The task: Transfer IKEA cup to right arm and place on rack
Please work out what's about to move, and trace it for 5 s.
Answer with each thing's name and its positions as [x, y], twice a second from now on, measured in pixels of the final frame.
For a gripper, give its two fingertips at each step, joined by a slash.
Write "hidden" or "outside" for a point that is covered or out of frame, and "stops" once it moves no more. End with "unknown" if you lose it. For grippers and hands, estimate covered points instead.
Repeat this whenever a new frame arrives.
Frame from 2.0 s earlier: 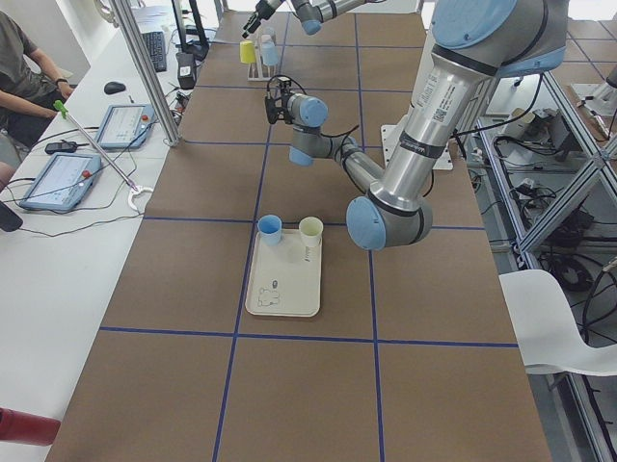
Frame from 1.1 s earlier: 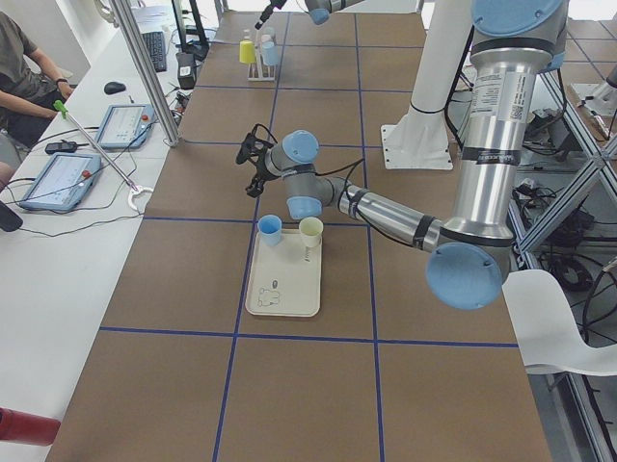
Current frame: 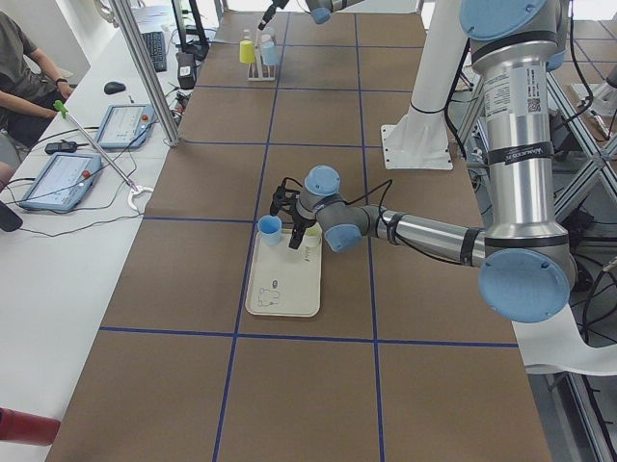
cream cup: [310, 232] [311, 232] [310, 225] [305, 205] [294, 163] [279, 109] [273, 92] [267, 75] [268, 65] [276, 60] [280, 57]
robot's left gripper: [292, 245]/[300, 221] [299, 248]/[306, 226] [304, 241]/[305, 235] [306, 225]/[306, 224] [289, 178]/[289, 178] [277, 127]/[277, 126] [267, 94]/[267, 93] [267, 82]/[266, 81] [271, 74]/[271, 74] [280, 72]/[280, 72] [284, 67]/[284, 67]
robot's right gripper: [261, 31]/[262, 31] [261, 32]/[262, 31] [261, 31]/[262, 31] [260, 31]/[261, 30] [258, 32]/[260, 35] [256, 39]/[264, 48] [269, 48]/[280, 63] [276, 45]/[288, 64] stops

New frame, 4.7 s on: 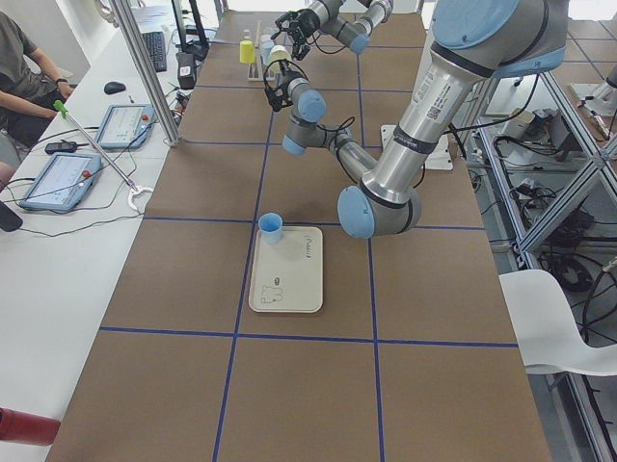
cream cup: [280, 58] [281, 56] [282, 55] [282, 54] [282, 53] [268, 48] [254, 41] [244, 28] stops
robot's left gripper: [283, 69]/[283, 69] [285, 67]/[285, 66] [286, 66]/[286, 65] [287, 66]/[286, 65] [290, 78]/[282, 58] [288, 84]/[279, 62] [288, 86]/[279, 64] stops
robot's right gripper: [274, 42]/[287, 63] [274, 42]/[287, 63] [274, 44]/[286, 64] [275, 48]/[284, 63] [274, 47]/[283, 62] [263, 41]/[271, 54] [247, 32]/[252, 38] [238, 21]/[242, 19] [237, 17]/[240, 12] [235, 21]/[238, 15] [235, 23]/[238, 18]

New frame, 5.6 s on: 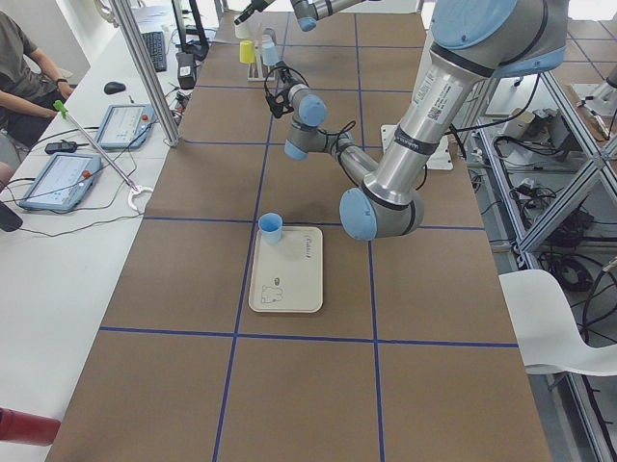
cream cup: [244, 28] [245, 31] [246, 33] [247, 36] [246, 39] stops
robot's left gripper: [289, 90]/[280, 67] [289, 89]/[280, 67] [289, 89]/[280, 66] [289, 89]/[280, 67] [289, 89]/[280, 67] [281, 101]/[274, 77] [249, 148]/[250, 121] [218, 194]/[227, 169] [228, 233]/[237, 208] [256, 240]/[263, 216] [268, 243]/[274, 221]
robot's right gripper: [237, 25]/[240, 20] [238, 26]/[241, 20] [239, 26]/[242, 21] [240, 31]/[244, 25] [242, 36]/[247, 28] [240, 35]/[244, 28] [243, 34]/[248, 32] [255, 41]/[260, 42] [262, 46]/[266, 48] [265, 49]/[269, 51] [266, 50]/[270, 52]

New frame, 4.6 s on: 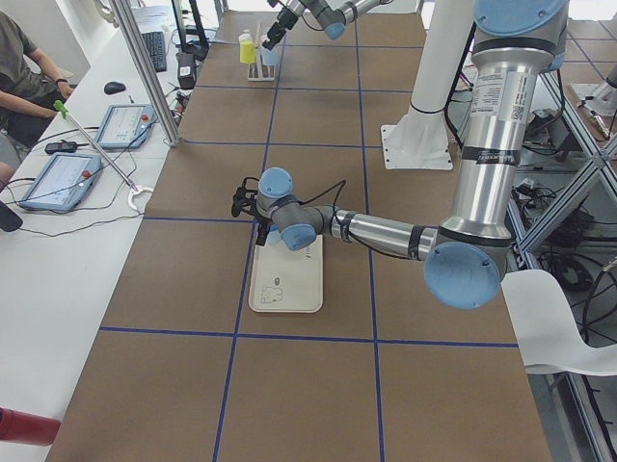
blue cup: [271, 228] [271, 227] [271, 226] [271, 201] [270, 142] [269, 88] [274, 70] [278, 54] [278, 50] stops
robot's left gripper: [261, 241]/[267, 216] [269, 243]/[274, 222] [271, 238]/[272, 232] [265, 223]/[266, 223] [258, 164]/[258, 163] [274, 97]/[274, 96] [281, 72]/[280, 71] [282, 65]/[281, 64] [283, 60]/[283, 60] stops
robot's right gripper: [265, 49]/[270, 51] [266, 50]/[271, 52] [268, 50]/[272, 52] [268, 48]/[272, 51] [269, 44]/[276, 51] [271, 42]/[282, 56] [272, 43]/[286, 60] [273, 39]/[288, 58] stops

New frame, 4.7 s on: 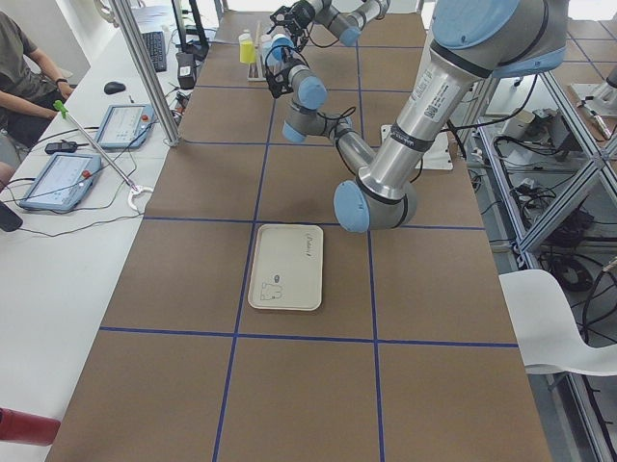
blue cup: [281, 46] [281, 46] [281, 46] [281, 45] [279, 45] [277, 44] [265, 37] [246, 23] [237, 17] stops
robot's left gripper: [285, 57]/[284, 57] [285, 56]/[284, 55] [284, 56]/[284, 56] [284, 56]/[284, 55] [284, 57]/[284, 56] [286, 67]/[280, 49] [285, 75]/[277, 51] [284, 80]/[277, 56] [284, 82]/[277, 58] stops
robot's right gripper: [270, 37]/[286, 57] [270, 37]/[287, 57] [271, 37]/[287, 57] [271, 37]/[287, 57] [272, 42]/[284, 56] [271, 41]/[282, 55] [259, 33]/[266, 45] [237, 20]/[243, 23] [229, 7]/[234, 3] [228, 13]/[232, 7] [230, 15]/[234, 10]

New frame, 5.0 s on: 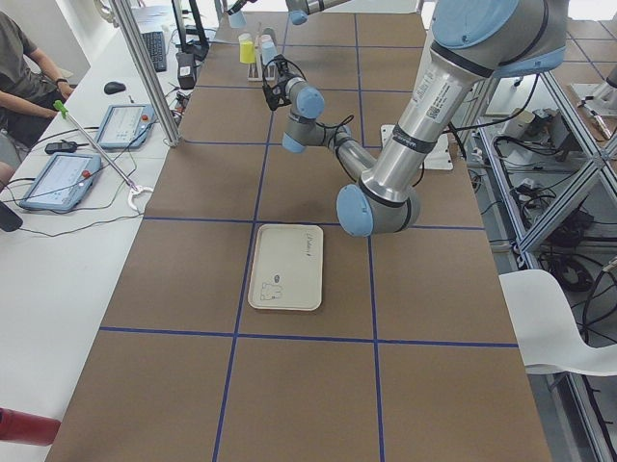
blue cup: [236, 18] [239, 20] [242, 22] [244, 24] [245, 27] [245, 32] [245, 35] stops
robot's left gripper: [284, 86]/[277, 62] [285, 86]/[277, 62] [285, 86]/[277, 62] [284, 86]/[277, 62] [284, 86]/[277, 62] [285, 85]/[277, 61] [281, 86]/[275, 62] [265, 122]/[268, 96] [227, 171]/[239, 147] [192, 223]/[213, 204] [189, 275]/[211, 252]
robot's right gripper: [230, 15]/[234, 10] [232, 16]/[237, 10] [234, 17]/[238, 11] [237, 20]/[241, 14] [239, 23]/[242, 17] [240, 26]/[244, 20] [241, 28]/[246, 20] [244, 17]/[247, 11] outside outside outside

